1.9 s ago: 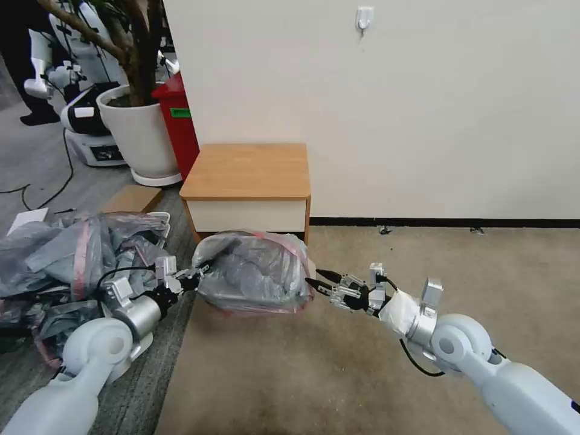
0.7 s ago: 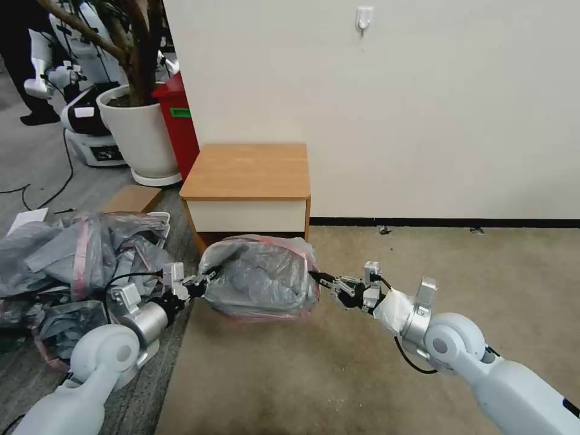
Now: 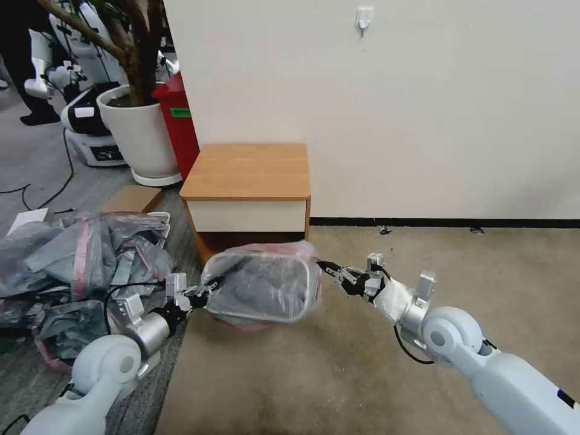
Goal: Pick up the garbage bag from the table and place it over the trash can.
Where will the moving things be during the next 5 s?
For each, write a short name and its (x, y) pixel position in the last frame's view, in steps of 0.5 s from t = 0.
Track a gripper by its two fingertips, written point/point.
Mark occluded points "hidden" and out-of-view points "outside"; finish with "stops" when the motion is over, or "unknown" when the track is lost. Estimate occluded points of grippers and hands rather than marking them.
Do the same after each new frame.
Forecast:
gray garbage bag: (263, 283) (262, 287) (260, 280) (254, 276) (253, 278) (257, 283) (262, 288) (264, 294) (266, 297) (265, 296) (261, 290)
white trash can: (262, 285) (261, 288) (260, 282) (256, 278) (258, 280) (260, 285) (263, 289) (264, 295) (266, 298) (265, 297) (261, 291)
robot's left gripper: (221, 278)/(222, 278) (220, 278)/(221, 278) (221, 275)/(222, 275) (212, 265)/(213, 265) (210, 264)/(210, 264) (216, 268)/(216, 268) (218, 272)/(218, 272) stops
robot's right gripper: (319, 262)/(318, 262) (323, 267)/(322, 268) (322, 276)/(321, 276) (336, 273)/(332, 275) (332, 277)/(327, 289) (321, 281)/(320, 296) (317, 292)/(318, 299) (315, 299)/(318, 308) (314, 304)/(318, 312) (312, 305)/(313, 306) (311, 297)/(311, 297)

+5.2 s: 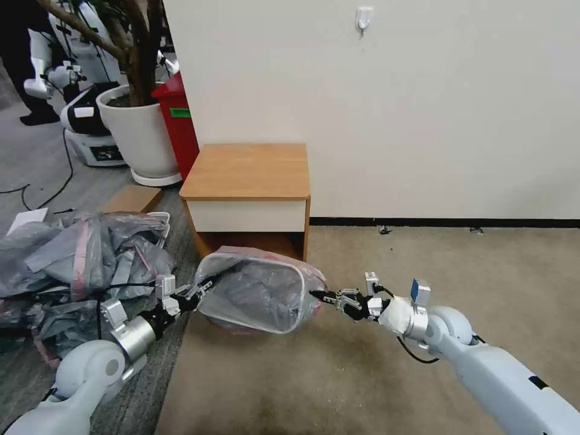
gray garbage bag: (260, 289) (258, 286) (259, 286) (259, 286) (256, 282) (249, 276) (243, 275) (246, 279) (255, 285) (264, 290) (274, 295)
white trash can: (260, 290) (258, 288) (259, 288) (259, 288) (257, 283) (251, 278) (244, 276) (247, 280) (256, 286) (266, 292) (275, 297)
robot's left gripper: (219, 276)/(220, 276) (220, 275)/(220, 275) (221, 276)/(221, 276) (221, 277)/(222, 277) (216, 269)/(217, 269) (211, 264)/(212, 264) (203, 267)/(204, 267) (206, 276)/(206, 276) (214, 276)/(215, 276) (223, 278)/(224, 278) (233, 280)/(234, 280)
robot's right gripper: (312, 293)/(312, 293) (314, 290)/(314, 290) (318, 285)/(318, 286) (322, 281)/(322, 281) (322, 279)/(316, 284) (334, 277)/(321, 294) (356, 248)/(334, 269) (300, 256)/(292, 272) (283, 285)/(283, 285) (282, 296)/(282, 296) (278, 304)/(278, 304)

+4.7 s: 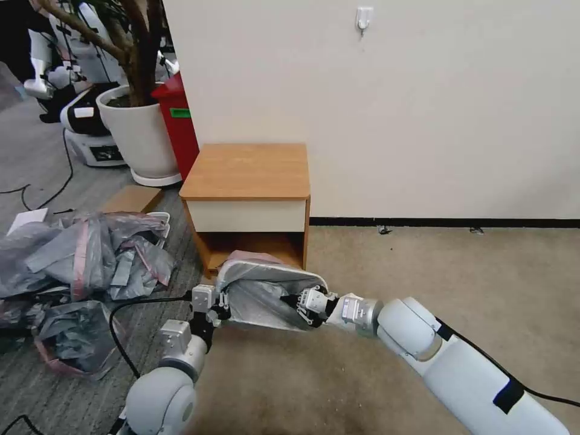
gray garbage bag: (267, 293) (279, 296) (291, 299) (299, 299) (303, 300) (304, 301) (306, 301) (304, 299) (300, 295) (296, 294) (287, 303)
white trash can: (269, 295) (280, 298) (292, 301) (300, 301) (304, 301) (305, 302) (307, 303) (305, 301) (301, 297) (296, 296) (287, 306)
robot's left gripper: (227, 279)/(228, 279) (238, 283)/(239, 283) (250, 283)/(251, 283) (258, 284)/(259, 284) (263, 285)/(264, 285) (263, 285)/(264, 285) (263, 285)/(264, 285) (262, 285)/(263, 285) (257, 282)/(258, 282) (252, 285)/(253, 285) (244, 304)/(245, 304)
robot's right gripper: (282, 298)/(282, 298) (279, 299)/(279, 300) (287, 298)/(286, 298) (293, 296)/(293, 296) (299, 297)/(299, 297) (306, 297)/(306, 297) (306, 296)/(306, 296) (302, 293)/(302, 293) (300, 291)/(300, 292) (313, 286)/(313, 286) (395, 220)/(392, 221)

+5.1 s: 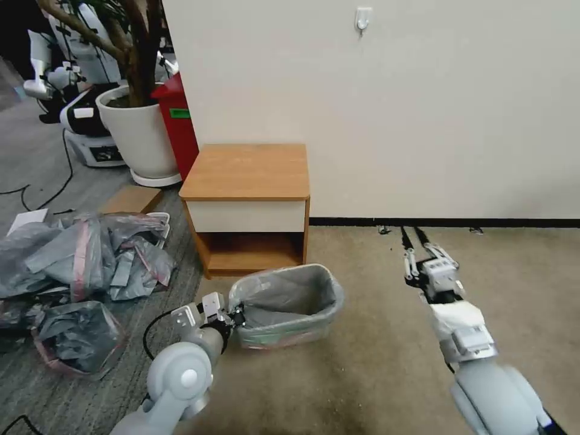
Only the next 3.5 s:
gray garbage bag: (285, 305) (295, 312) (304, 320) (302, 321) stops
white trash can: (285, 308) (296, 317) (304, 326) (302, 327) stops
robot's left gripper: (243, 306)/(243, 306) (251, 312)/(252, 312) (259, 317)/(260, 317) (249, 319)/(262, 315) (235, 315)/(257, 308) (188, 257)/(220, 256) (149, 275)/(197, 273) (165, 283)/(210, 281)
robot's right gripper: (408, 223)/(400, 226) (458, 231)/(417, 236) (480, 240)/(421, 244) (479, 242)/(421, 246) (485, 242)/(427, 245) (498, 241)/(436, 241) (472, 258)/(417, 259) (473, 270)/(422, 273)

